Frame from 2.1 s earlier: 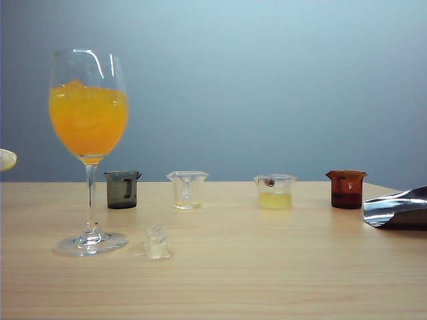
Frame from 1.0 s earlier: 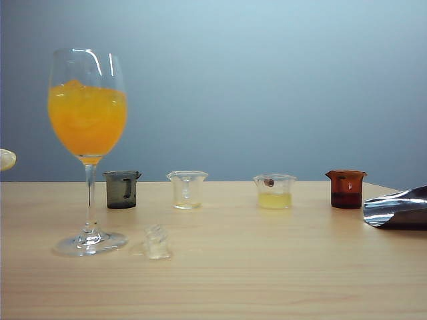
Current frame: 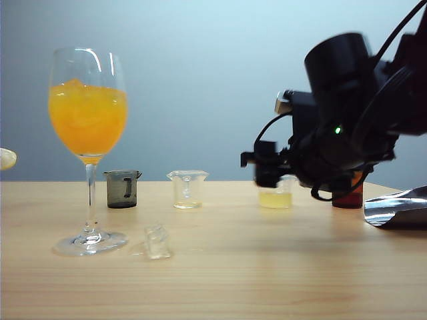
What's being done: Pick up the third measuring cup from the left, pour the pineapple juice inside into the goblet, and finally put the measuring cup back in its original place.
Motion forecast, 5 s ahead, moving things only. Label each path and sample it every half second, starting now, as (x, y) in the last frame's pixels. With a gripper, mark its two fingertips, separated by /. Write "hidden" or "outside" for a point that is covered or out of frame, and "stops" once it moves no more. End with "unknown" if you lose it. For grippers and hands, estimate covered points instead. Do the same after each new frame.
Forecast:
clear measuring cup with wooden handle: (275, 191) (275, 191) (275, 191) (275, 189) (258, 151) (226, 75) (183, 49) (153, 45) (147, 38) (142, 32) (135, 28)
robot's left gripper: outside outside (144, 9)/(144, 9) (142, 11)/(142, 11) outside outside outside (46, 2)/(46, 2) (41, 7)/(41, 7) (39, 8)/(39, 8) (36, 13)/(36, 13)
robot's right gripper: (262, 178)/(298, 181) (252, 196)/(295, 199) (248, 198)/(290, 201) (255, 197)/(281, 199) (236, 160)/(261, 161) (201, 75)/(226, 80) (139, 50)/(169, 56) (125, 57)/(153, 53) (124, 48)/(150, 39) (123, 47)/(146, 32) (121, 49)/(140, 28)

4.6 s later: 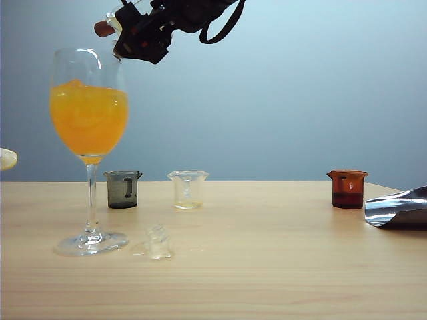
clear measuring cup with wooden handle: (137, 29) (134, 28) (134, 27) (133, 25) (129, 19) (122, 15) (119, 13) (118, 13) (117, 9) (120, 4) (158, 16)
robot's left gripper: (39, 9)/(39, 9) (36, 13)/(36, 13) (36, 14)/(36, 14) (35, 18)/(35, 18) (35, 18)/(35, 18) (35, 18)/(35, 18) (35, 18)/(35, 18) (29, 22)/(29, 22) (29, 22)/(29, 22) (26, 24)/(26, 24) (35, 18)/(35, 18)
robot's right gripper: (120, 47)/(142, 30) (122, 50)/(140, 27) (123, 51)/(139, 26) (123, 50)/(137, 23) (121, 44)/(133, 15) (115, 42)/(126, 10) (114, 41)/(122, 7) (117, 42)/(119, 4) (117, 33)/outside (117, 31)/outside (149, 15)/outside

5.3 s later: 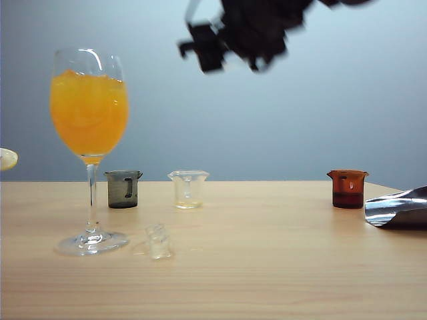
clear measuring cup with wooden handle: (234, 51) (278, 121) (276, 166) (280, 182) (283, 192) (290, 195) stops
robot's left gripper: outside outside outside outside outside outside outside outside outside (87, 101)/(87, 101) (87, 128)/(87, 128)
robot's right gripper: (211, 65)/(240, 60) (252, 131)/(280, 130) (248, 176)/(274, 175) (254, 191)/(280, 189) (246, 195)/(285, 195) (254, 179)/(297, 179) (255, 145)/(301, 147) (359, 10)/(359, 11) outside outside outside

